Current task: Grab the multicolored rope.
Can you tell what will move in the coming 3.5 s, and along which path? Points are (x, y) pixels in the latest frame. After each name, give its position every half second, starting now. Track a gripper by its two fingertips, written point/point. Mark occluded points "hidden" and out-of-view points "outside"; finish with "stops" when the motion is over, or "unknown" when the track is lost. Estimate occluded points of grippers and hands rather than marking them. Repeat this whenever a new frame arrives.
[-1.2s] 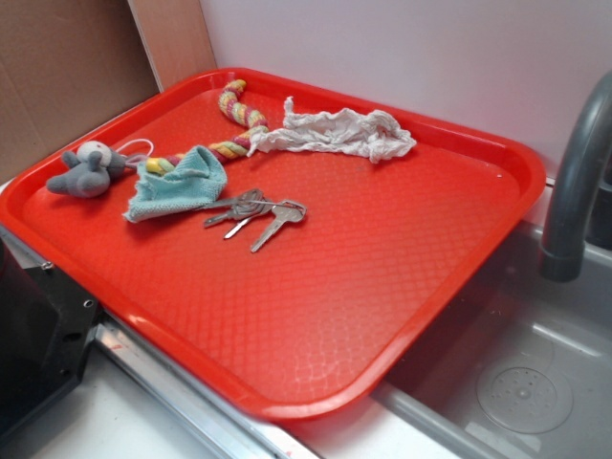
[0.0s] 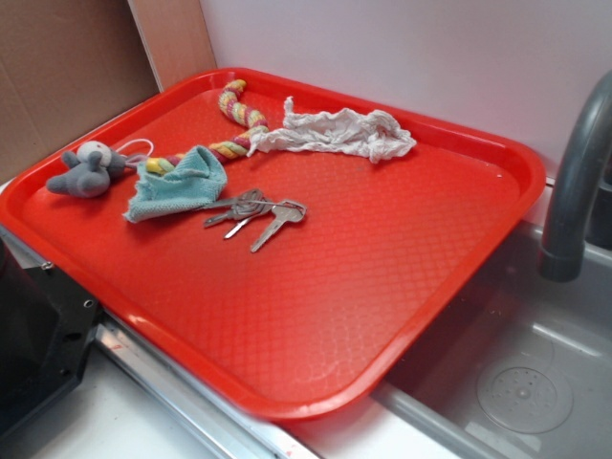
multicolored twisted rope: (237, 143) (237, 143) (237, 143) (237, 143) (236, 143) (227, 135) (214, 120) (211, 50)
robot's right gripper: outside (172, 19)/outside (201, 64)/(267, 41) (217, 119)/(276, 97) (234, 138)/(285, 120) (246, 135)/(271, 125) (227, 108)/(253, 101) outside

